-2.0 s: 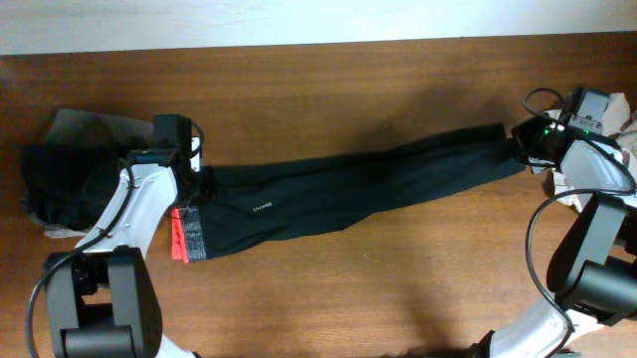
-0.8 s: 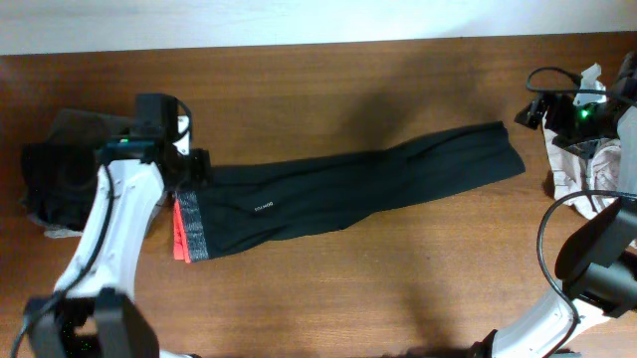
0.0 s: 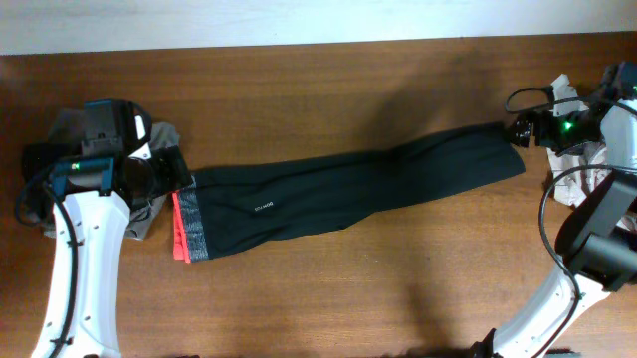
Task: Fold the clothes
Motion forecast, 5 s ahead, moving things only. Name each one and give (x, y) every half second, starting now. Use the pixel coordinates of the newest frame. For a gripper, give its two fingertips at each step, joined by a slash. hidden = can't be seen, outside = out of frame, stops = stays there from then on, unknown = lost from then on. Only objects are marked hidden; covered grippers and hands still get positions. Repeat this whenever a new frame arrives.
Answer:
black leggings with red waistband: (333, 193) (333, 193) (333, 193) (350, 187) (381, 183) (364, 185) (348, 189) (333, 193) stops
robot's right gripper: (504, 137)/(540, 143) (489, 151)/(520, 157) (469, 160)/(486, 162) (502, 144)/(502, 144) (536, 118)/(537, 119) (413, 121)/(413, 121) (300, 166)/(303, 163) (312, 175)/(338, 156) (387, 137)/(387, 137) (311, 205)/(311, 205) (269, 217)/(269, 217)

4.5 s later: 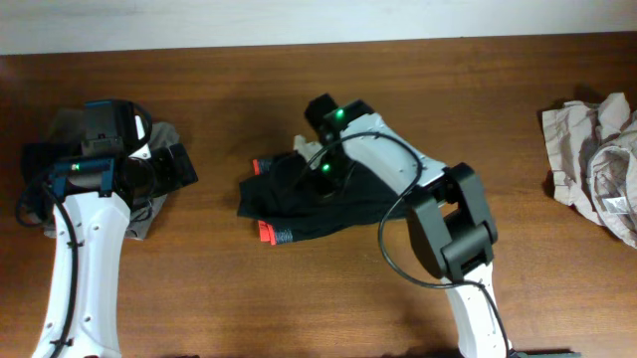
black leggings with red waistband: (333, 193) (333, 193) (333, 193) (333, 193) (333, 193) (333, 193) (333, 193) (352, 187) (371, 180) (390, 174) (384, 174)
robot's right gripper: (311, 205)/(311, 205) (269, 217)/(269, 217) (303, 160)/(303, 160) (298, 171)/(298, 171) (253, 181)/(253, 181) (385, 132)/(405, 140) (402, 174)/(427, 182) (379, 188)/(386, 189) (439, 165)/(439, 165) (399, 149)/(401, 148) (369, 166)/(393, 159)

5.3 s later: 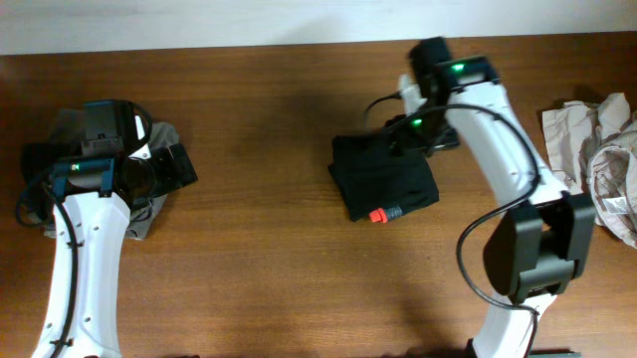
black leggings with red waistband: (383, 174) (383, 174) (383, 174) (383, 174) (383, 174) (384, 176) (388, 176) (396, 174) (398, 173) (379, 163) (369, 154)
robot's left gripper: (133, 189)/(185, 167) (129, 175)/(181, 154) (215, 139)/(257, 125) (320, 183)/(350, 167) (333, 188)/(360, 170) (344, 205)/(374, 184) (366, 197)/(392, 171) (379, 205)/(400, 182) (386, 198)/(389, 195) (365, 186)/(368, 183) (363, 165)/(366, 163)
robot's right gripper: (396, 151)/(431, 148) (432, 139)/(472, 149) (442, 137)/(480, 150) (435, 144)/(449, 148) (402, 167)/(402, 167) (398, 180)/(399, 180) (399, 181)/(399, 181) (394, 182)/(394, 182) (394, 182)/(394, 182) (430, 156)/(430, 156) (440, 152)/(440, 152)

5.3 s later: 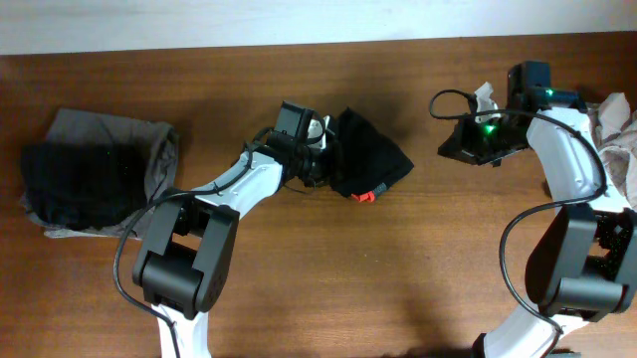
black leggings with red waistband: (365, 156) (363, 153) (357, 157) (351, 160) (351, 160) (376, 168) (381, 166) (381, 170) (376, 186) (370, 202) (371, 194)
robot's left gripper: (356, 169)/(360, 168) (352, 170)/(356, 168) (329, 190)/(363, 176) (286, 185)/(319, 164) (295, 152)/(309, 146) (293, 147)/(310, 141) (287, 144)/(307, 140) (280, 152)/(301, 148) (257, 123)/(282, 121) (226, 105)/(261, 103) (250, 119)/(285, 121)
robot's right gripper: (440, 151)/(440, 151) (396, 143)/(396, 143) (388, 151)/(389, 151) (388, 156)/(388, 156) (348, 173)/(348, 173) (392, 188)/(392, 188) (380, 161)/(380, 161) (376, 132)/(376, 132) (345, 168)/(345, 168) (338, 196)/(339, 195) (384, 161)/(384, 161)

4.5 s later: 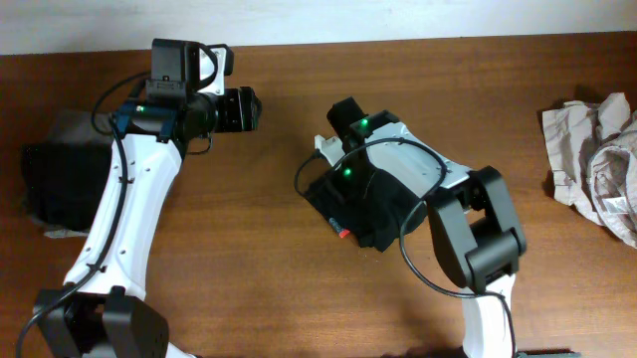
black leggings with red waistband: (370, 202) (371, 194) (371, 186) (371, 178) (374, 176) (374, 176) (374, 175) (373, 173) (371, 171) (303, 109) (164, 81)
robot's left gripper: (226, 105)/(261, 103) (250, 119)/(285, 121) (291, 138)/(322, 146) (293, 141)/(324, 149) (302, 145)/(336, 144) (322, 173)/(350, 161) (344, 180)/(369, 172) (360, 164)/(371, 161) (365, 162)/(367, 162) (296, 97)/(298, 96) (132, 54)/(134, 52)
robot's right gripper: (338, 196)/(339, 195) (384, 161)/(384, 161) (402, 204)/(402, 204) (413, 172)/(413, 172) (412, 162)/(412, 162) (413, 169)/(413, 169) (402, 182)/(402, 182) (394, 183)/(394, 183) (401, 185)/(401, 185) (432, 141)/(432, 141) (432, 143)/(432, 143)

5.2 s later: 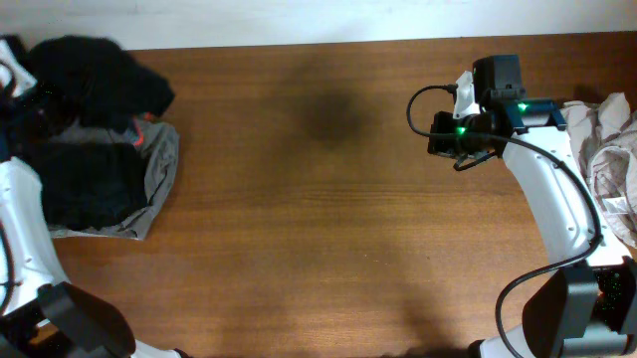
black leggings with red waistband: (98, 85) (89, 149) (89, 166) (88, 167) (88, 167) (87, 168) (85, 169) stops
robot's left gripper: (86, 72)/(87, 70) (64, 134)/(65, 131) (62, 189)/(63, 186) (42, 214)/(49, 178) (52, 150)/(59, 146) (69, 175)/(71, 174) (67, 177)/(77, 170) (174, 100)/(198, 107) (207, 102)/(264, 128) stops
robot's right gripper: (432, 143)/(432, 143) (432, 148)/(432, 148) (432, 150)/(433, 150) (433, 151)/(433, 151) (432, 149)/(433, 149) (434, 162)/(434, 162) (434, 162)/(434, 162) (476, 92)/(479, 92) (494, 115)/(548, 114) (495, 159)/(567, 155) (526, 194)/(606, 193)

